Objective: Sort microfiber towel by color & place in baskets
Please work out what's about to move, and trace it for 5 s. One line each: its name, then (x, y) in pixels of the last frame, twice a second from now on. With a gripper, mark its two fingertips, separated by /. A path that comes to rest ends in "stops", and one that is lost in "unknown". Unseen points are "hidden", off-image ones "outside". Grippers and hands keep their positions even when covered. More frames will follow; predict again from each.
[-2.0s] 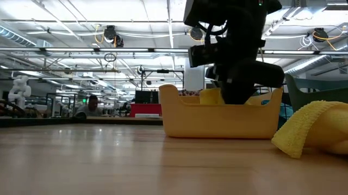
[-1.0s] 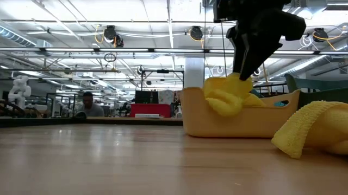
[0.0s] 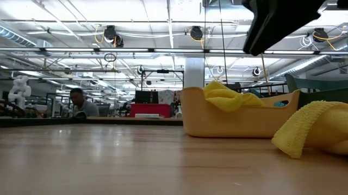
yellow microfiber towel: (232, 102) (232, 102) (229, 102) (226, 101) (225, 104) (226, 110) stops
robot's right gripper: (250, 55)/(245, 54) (239, 98)/(230, 89) (230, 102)/(229, 101) (225, 95)/(224, 95) (220, 90)/(220, 90) (222, 121)/(222, 121) (223, 111)/(219, 108) (252, 83)/(243, 80) (347, 35)/(314, 42) outside outside

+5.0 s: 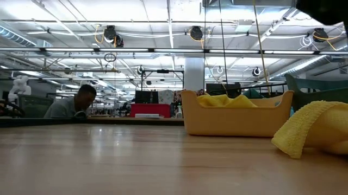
yellow microfiber towel: (319, 128) (319, 128) (322, 124) (323, 106) (321, 83) hidden hidden hidden hidden hidden hidden

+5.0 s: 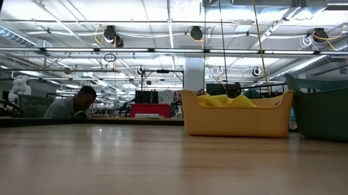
yellow microfiber towel: hidden hidden (219, 1) (205, 2) (218, 23) (230, 58) (238, 83) (241, 89) (241, 91) (242, 92) (245, 91)
robot's left gripper: outside outside outside outside (224, 2)/(225, 1) (231, 58)/(232, 57) (240, 88)/(242, 88) (240, 92)/(242, 94) (236, 95)/(239, 98) (236, 92)/(242, 99) (229, 74)/(239, 82)

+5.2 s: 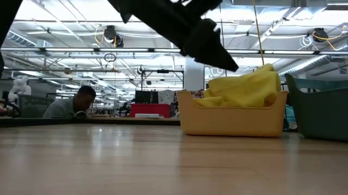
yellow plastic basket: (232, 115) (232, 115) (232, 115) (232, 115) (230, 115) (228, 115) (225, 115) (221, 114) (217, 115) (218, 115) (221, 115)
yellow microfiber towel: (222, 111) (222, 111) (222, 111) (222, 111) (220, 111) (218, 111) (216, 111) (211, 111) (208, 111) (209, 111) (211, 111)
yellow microfiber towel: (246, 90) (246, 90) (246, 91) (245, 92) (241, 95) (239, 95) (236, 98) (230, 102) (226, 100) (227, 100) (231, 101)
robot's left gripper: (225, 62)/(235, 69) (239, 60)/(244, 62) (216, 89)/(217, 90) (210, 96)/(210, 96) (216, 90)/(216, 90) (210, 97)/(210, 97) (210, 97)/(210, 97) (203, 86)/(203, 86) (220, 74)/(220, 74) (223, 88)/(223, 89) (219, 93)/(219, 93)
robot's right gripper: outside outside (241, 2)/(241, 3) (240, 71)/(240, 71) (228, 99)/(228, 99) (233, 73)/(233, 73) (249, 105)/(249, 105) (245, 124)/(245, 124) (244, 119)/(244, 119) (251, 114)/(251, 114) (254, 113)/(254, 113)

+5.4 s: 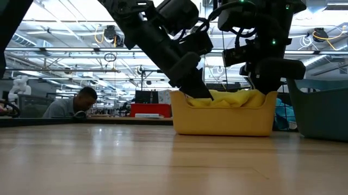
robot's left gripper: (213, 105)/(213, 105) (212, 91)/(212, 91) (198, 27)/(198, 27) (176, 21)/(176, 21) (150, 43)/(150, 43) (139, 54)/(139, 54) (133, 63)/(133, 63) (133, 60)/(133, 60) (112, 55)/(112, 54) (105, 45)/(105, 44) (103, 43)/(103, 43)
robot's right gripper: (255, 113)/(255, 113) (251, 101)/(251, 101) (261, 54)/(261, 54) (275, 2)/(275, 2) (288, 18)/(288, 18) (294, 29)/(294, 29) (291, 30)/(291, 30) (282, 48)/(282, 48) (286, 47)/(286, 47) (288, 38)/(288, 38) (295, 25)/(295, 25)

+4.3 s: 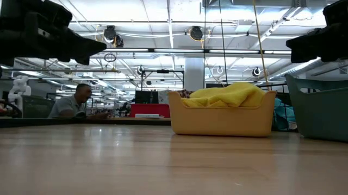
robot's left gripper: (106, 46)/(106, 46) (103, 45)/(103, 44) (103, 43)/(103, 43) (104, 47)/(104, 47) (103, 47)/(103, 47) (94, 48)/(93, 48) (85, 45)/(85, 44) stops
robot's right gripper: (287, 43)/(287, 43) (291, 35)/(291, 35) (285, 32)/(285, 32) (281, 45)/(281, 45) stops

